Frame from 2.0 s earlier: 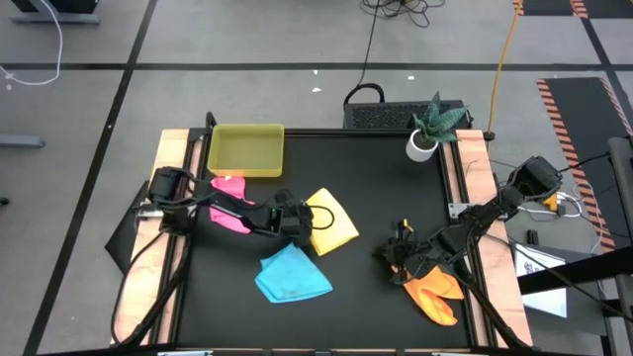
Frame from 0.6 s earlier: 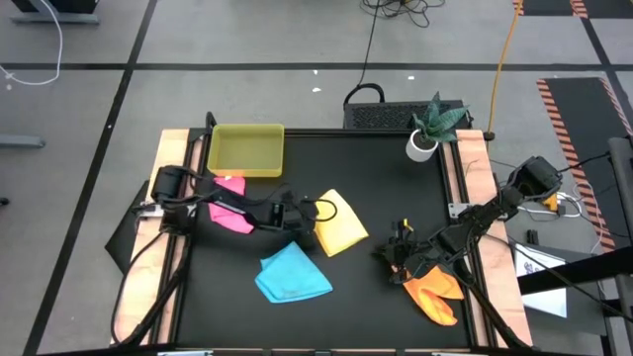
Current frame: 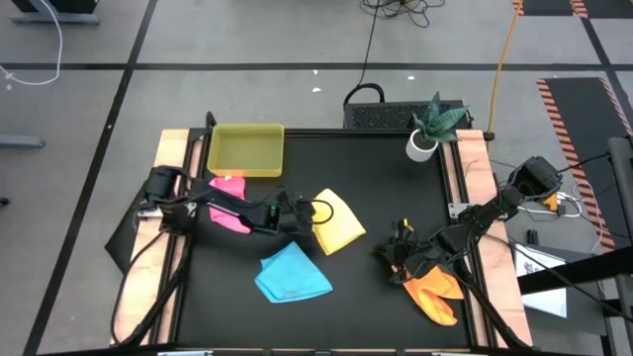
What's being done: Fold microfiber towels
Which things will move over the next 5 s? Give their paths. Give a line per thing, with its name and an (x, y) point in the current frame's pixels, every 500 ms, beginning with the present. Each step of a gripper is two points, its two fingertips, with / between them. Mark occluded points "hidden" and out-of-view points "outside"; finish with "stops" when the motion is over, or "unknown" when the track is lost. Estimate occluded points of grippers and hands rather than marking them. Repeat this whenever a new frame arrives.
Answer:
yellow microfiber towel: (334, 222) (333, 222) (332, 222) (331, 222) (331, 222) (331, 226) (328, 226) (325, 226) (322, 225) stops
left gripper: (313, 222)/(311, 220) (311, 222)/(309, 220) (311, 228)/(306, 216) (312, 234)/(304, 212) (310, 233)/(304, 212) (307, 231)/(302, 214) (305, 230)/(302, 211) (303, 229)/(302, 208) (302, 228)/(302, 205) (302, 236)/(297, 215) (304, 243)/(295, 223)
right gripper: (375, 255)/(376, 249) (362, 255)/(362, 244) (357, 250)/(356, 238) (354, 243)/(352, 231) (356, 236)/(354, 231) (359, 242)/(357, 238) (353, 249)/(355, 241) (348, 256)/(353, 244) (342, 263)/(351, 247) (337, 252)/(347, 245) (337, 243)/(339, 239)

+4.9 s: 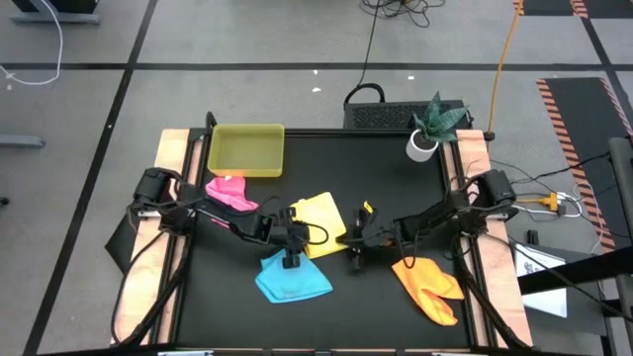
yellow microfiber towel: (319, 225) (314, 230) (312, 233) (310, 231) (316, 225) (328, 216) (329, 218) stops
left gripper: (306, 242)/(298, 222) (297, 248)/(286, 229) (295, 251)/(284, 232) (294, 249)/(285, 229) (308, 244)/(306, 222) (315, 246)/(319, 231) (315, 245)/(315, 232) (314, 247)/(314, 236) (312, 248)/(312, 239) (311, 249)/(311, 240) (315, 243)/(316, 233)
right gripper: (336, 242)/(338, 238) (339, 246)/(340, 242) (334, 244)/(335, 241) (319, 243)/(319, 232) (325, 219)/(321, 212) (344, 213)/(340, 208) (342, 216)/(343, 208) (339, 213)/(340, 205) (335, 210)/(336, 202) (330, 205)/(332, 197) (333, 211)/(335, 204)

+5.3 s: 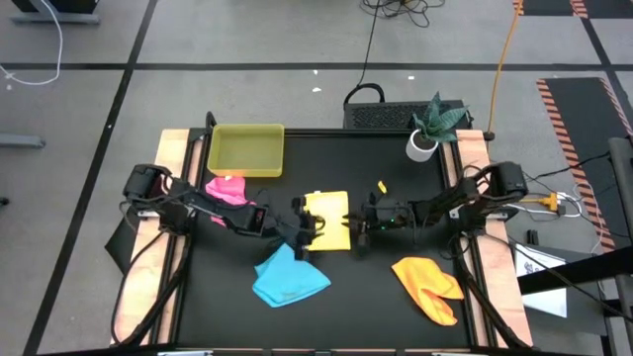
left gripper: (322, 234)/(323, 220) (316, 228)/(319, 206) (314, 229)/(316, 208) (314, 234)/(314, 218) (310, 236)/(312, 215) (318, 248)/(322, 235) (323, 250)/(322, 241) (325, 252)/(323, 235) (321, 248)/(317, 229) (319, 249)/(318, 228) (319, 252)/(323, 229)
right gripper: (342, 224)/(343, 217) (342, 235)/(342, 227) (342, 246)/(341, 236) (344, 257)/(341, 241) (345, 261)/(342, 244) (347, 258)/(343, 243) (344, 253)/(342, 245) (340, 247)/(341, 240) (341, 242)/(343, 237) stops

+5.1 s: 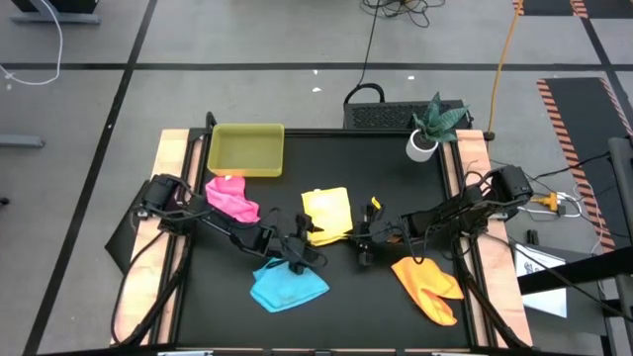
yellow microfiber towel: (327, 216) (328, 214) (330, 213) (330, 213) (331, 213) (331, 213) (333, 218) (335, 229) (334, 235) (332, 237) (331, 241)
left gripper: (319, 253)/(323, 229) (322, 242)/(319, 226) (319, 239)/(318, 235) (318, 239)/(317, 235) (319, 239)/(317, 234) (320, 238)/(318, 233) (315, 237)/(317, 227) (311, 236)/(318, 222) (310, 236)/(315, 225) (308, 236)/(312, 226) (305, 236)/(308, 227)
right gripper: (345, 238)/(345, 233) (345, 238)/(345, 233) (345, 238)/(345, 233) (345, 249)/(343, 233) (340, 247)/(339, 232) (335, 243)/(336, 232) (338, 246)/(338, 239) (342, 253)/(341, 247) (343, 252)/(343, 247) (339, 248)/(340, 242) (332, 241)/(334, 235)

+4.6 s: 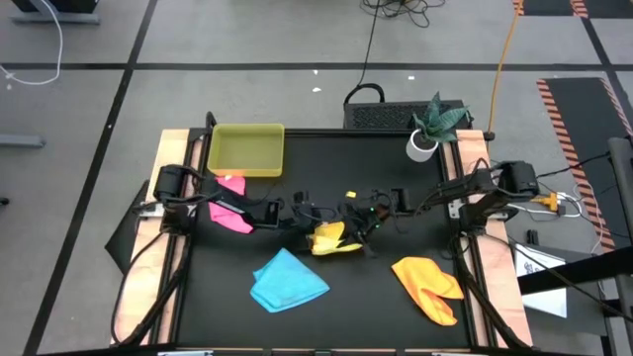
yellow microfiber towel: (332, 237) (330, 241) (329, 239) (327, 235) (326, 233) (327, 230) (331, 223) (333, 220) stops
left gripper: (310, 236)/(314, 226) (304, 236)/(307, 227) (310, 236)/(318, 226) (312, 239)/(316, 229) (312, 240)/(314, 229) (308, 234)/(310, 226) (309, 229)/(311, 222) (314, 225)/(316, 219) stops
right gripper: (337, 247)/(339, 241) (330, 239)/(332, 233) (329, 238)/(331, 232) (327, 234)/(329, 228) (329, 222)/(325, 215) (331, 236)/(330, 222) (343, 223)/(345, 214) (342, 223)/(349, 212) (343, 220)/(349, 209) (346, 215)/(347, 204) (348, 211)/(349, 202)

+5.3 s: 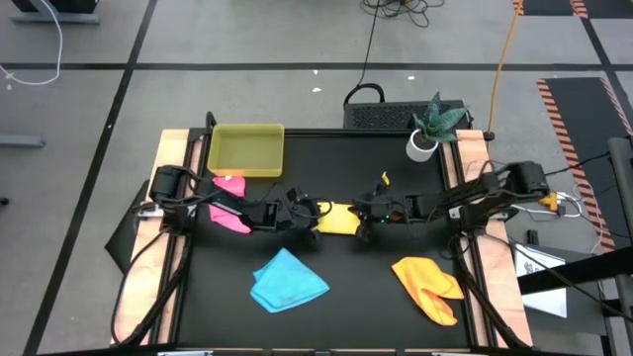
olive green plastic tray: (246, 150) (246, 150) (246, 150) (246, 150) (247, 150) (259, 150) (285, 158) (298, 170) stops
left gripper: (315, 222)/(316, 216) (284, 201)/(287, 189) (263, 177)/(267, 166) (271, 173)/(275, 163) (269, 176)/(273, 167) (274, 178)/(277, 173) (287, 190)/(289, 185) (291, 204)/(292, 199) (292, 213)/(292, 204) (289, 218)/(288, 201) (287, 222)/(286, 201)
right gripper: (348, 210)/(352, 202) (354, 216)/(356, 208) (354, 225)/(357, 216) (353, 232)/(356, 218) (353, 232)/(356, 218) (354, 234)/(356, 220) (351, 240)/(351, 225) (345, 244)/(344, 227) (339, 238)/(337, 222) (338, 228)/(339, 221) (343, 229)/(345, 224)

